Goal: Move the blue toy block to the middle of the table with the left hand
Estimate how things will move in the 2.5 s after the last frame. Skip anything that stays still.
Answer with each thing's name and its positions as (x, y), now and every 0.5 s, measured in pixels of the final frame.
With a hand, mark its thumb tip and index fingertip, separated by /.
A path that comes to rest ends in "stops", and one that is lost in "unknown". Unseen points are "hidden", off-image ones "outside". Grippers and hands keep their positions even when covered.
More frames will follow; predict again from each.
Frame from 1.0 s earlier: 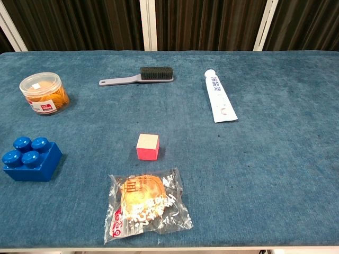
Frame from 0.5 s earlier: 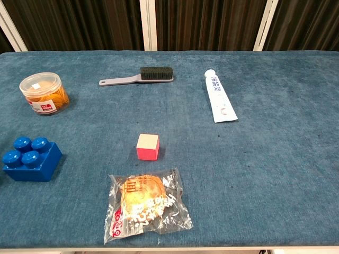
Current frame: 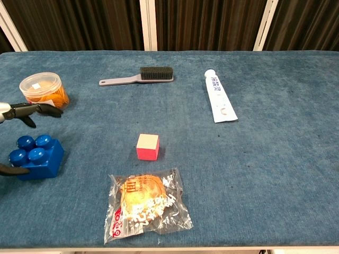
blue toy block: (38, 157) (43, 139) (100, 93) (138, 106) (143, 118) (143, 120)
left robot hand: (29, 171)/(62, 112) (37, 152)/(58, 117) (99, 104)/(110, 72) (139, 116)/(148, 88) (122, 119)/(137, 83) (68, 96)/(93, 40)

